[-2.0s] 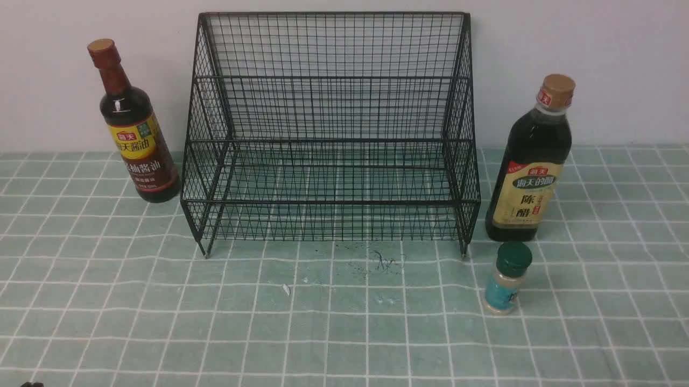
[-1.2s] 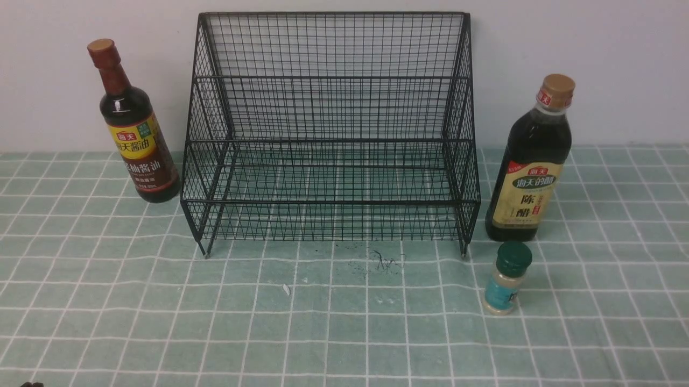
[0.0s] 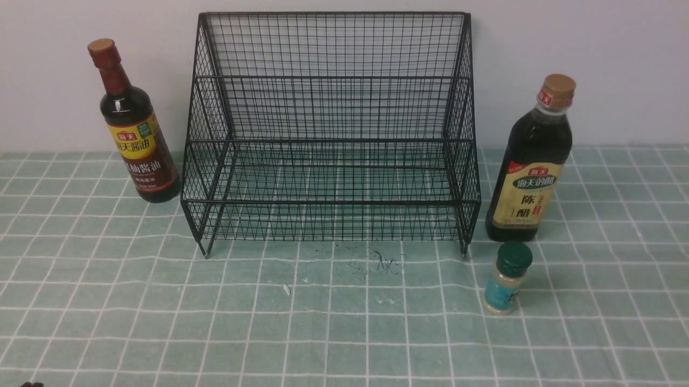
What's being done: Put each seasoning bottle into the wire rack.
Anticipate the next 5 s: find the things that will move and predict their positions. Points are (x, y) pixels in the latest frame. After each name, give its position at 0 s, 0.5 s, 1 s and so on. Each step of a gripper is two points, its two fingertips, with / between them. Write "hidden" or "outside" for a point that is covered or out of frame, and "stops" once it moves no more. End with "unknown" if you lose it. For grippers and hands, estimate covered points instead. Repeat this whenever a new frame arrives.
small shaker with green cap: (506, 277) (506, 277) (506, 277) (507, 273) (497, 243) (432, 177) (412, 184) stops
robot's right gripper: outside outside (544, 236)/(562, 232) (492, 264)/(536, 256) (482, 204)/(510, 195) (411, 124)/(436, 113) (396, 178)/(417, 167) (391, 177)/(422, 161) (504, 17)/outside (541, 76)/(587, 70) (524, 117)/(563, 110)

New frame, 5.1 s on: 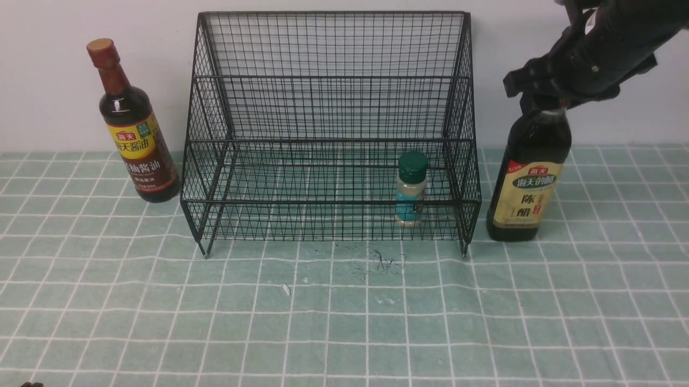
vinegar bottle with beige label: (532, 163) (581, 118) (515, 77) (456, 46) (448, 87) (441, 107) (435, 110) stops
robot's right gripper: (526, 113)/(556, 108) (573, 30)/(608, 22) outside outside (438, 3)/outside (426, 34)/(454, 30) (409, 43)/(444, 37) outside outside outside outside

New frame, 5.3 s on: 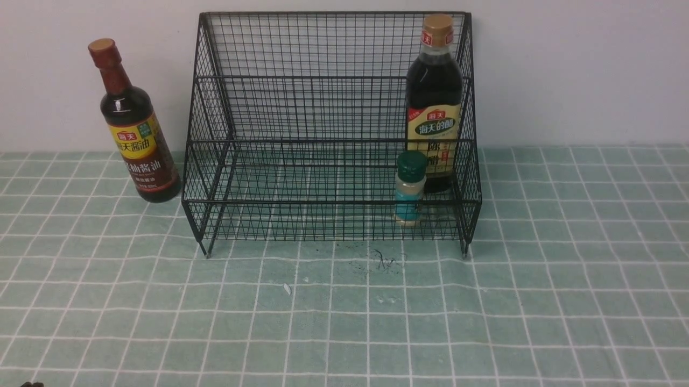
robot's left gripper: outside outside outside outside outside outside outside outside outside outside (22, 61)/(73, 56)

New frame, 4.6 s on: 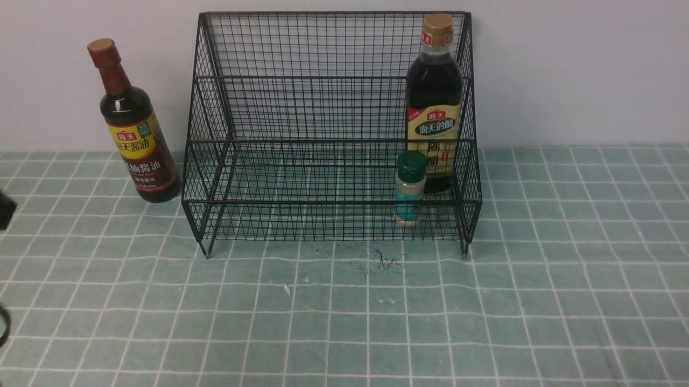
soy sauce bottle with red neck: (135, 128) (135, 128) (135, 128) (135, 128) (135, 130) (117, 87) (115, 31) (178, 63) (241, 95) (263, 111) (267, 117)
robot's left gripper: outside (30, 53)/(87, 44) (73, 51)/(129, 45) (81, 65)/(133, 59) (114, 66)/(136, 65) outside outside outside (250, 0)/(273, 3) (264, 42)/(285, 44) (260, 48)/(293, 52)

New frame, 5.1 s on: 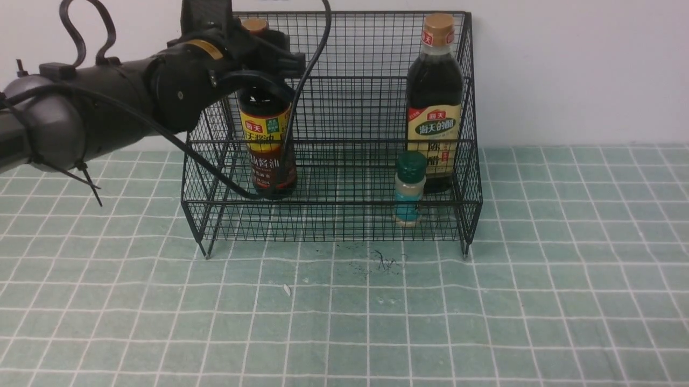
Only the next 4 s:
robot's left gripper: (258, 42)/(291, 45) (239, 15)/(276, 22) (171, 84)/(172, 84) (14, 270)/(14, 270) outside outside outside stops

